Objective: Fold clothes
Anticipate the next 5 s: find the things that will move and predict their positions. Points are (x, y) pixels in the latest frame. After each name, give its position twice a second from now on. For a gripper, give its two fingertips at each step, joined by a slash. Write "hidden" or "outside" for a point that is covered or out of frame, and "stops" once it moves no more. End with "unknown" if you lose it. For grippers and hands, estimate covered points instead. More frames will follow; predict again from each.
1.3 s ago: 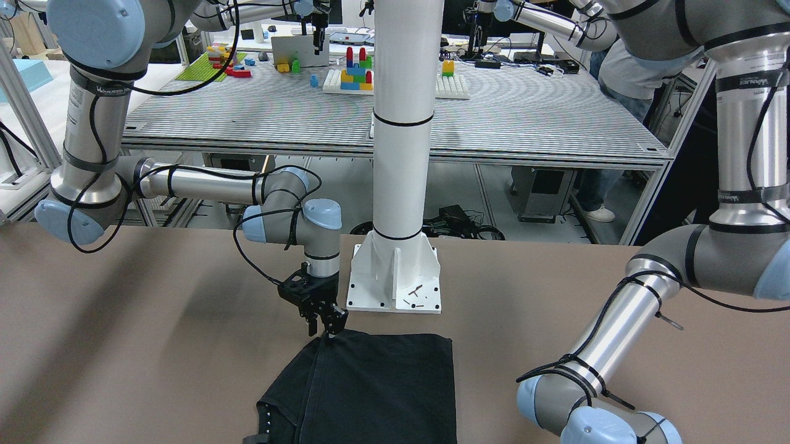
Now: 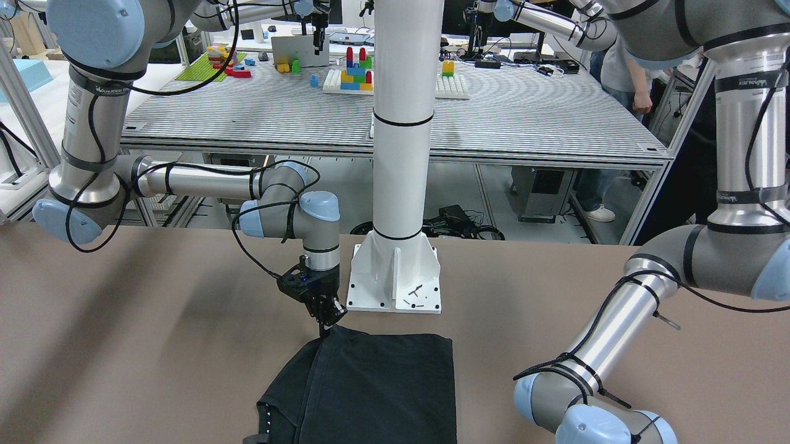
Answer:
black T-shirt: (364, 400) (364, 399) (364, 398) (364, 398) (364, 398) (364, 396) (363, 397) (360, 407) (357, 417) (340, 426) (315, 435)
left gripper: (323, 333)/(327, 334) (321, 330)/(325, 331) (320, 328)/(323, 328) (320, 328)/(323, 328) (320, 327)/(323, 327) (319, 324)/(323, 324) (316, 327)/(320, 327) (308, 346)/(313, 346) (300, 365)/(305, 366) outside outside
right gripper: outside outside (467, 401)/(492, 395) (444, 343)/(458, 348) (444, 338)/(447, 340) (447, 335)/(451, 336) (449, 342)/(453, 343) (446, 378)/(451, 380) (444, 415)/(450, 417) outside outside

